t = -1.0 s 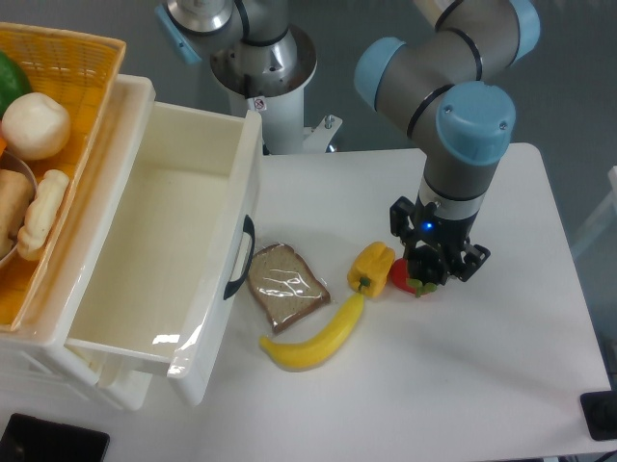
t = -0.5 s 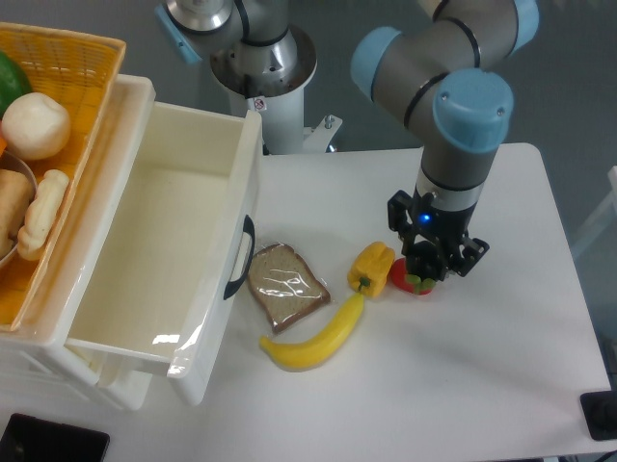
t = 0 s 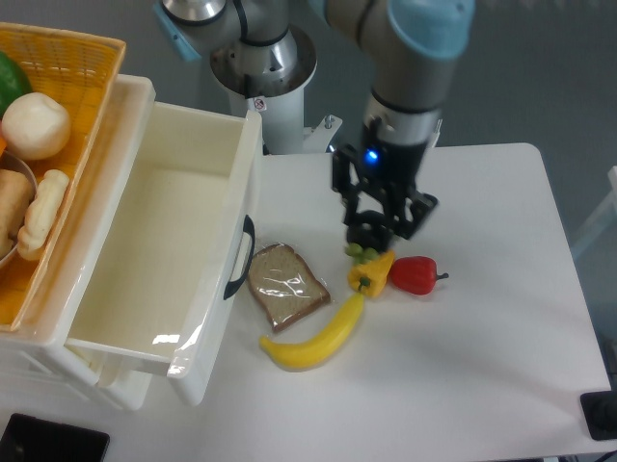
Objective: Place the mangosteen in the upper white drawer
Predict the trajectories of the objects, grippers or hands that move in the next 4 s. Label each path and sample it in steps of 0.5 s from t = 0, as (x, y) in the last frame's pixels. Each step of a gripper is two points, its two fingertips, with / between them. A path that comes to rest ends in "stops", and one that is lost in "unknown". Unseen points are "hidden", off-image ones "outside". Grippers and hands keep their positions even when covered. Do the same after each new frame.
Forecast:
dark mangosteen with green cap: (367, 236) (274, 196) (206, 194) (180, 208) (173, 227) (181, 272) (184, 292) (183, 302) (183, 302)
gripper: (370, 236)/(370, 236) (277, 192)/(277, 192) (200, 189)/(199, 188) (180, 213)/(177, 209) (175, 242)/(164, 219) (182, 250)/(158, 201) (196, 249)/(165, 201) (330, 241)/(275, 205) (418, 256)/(362, 226)

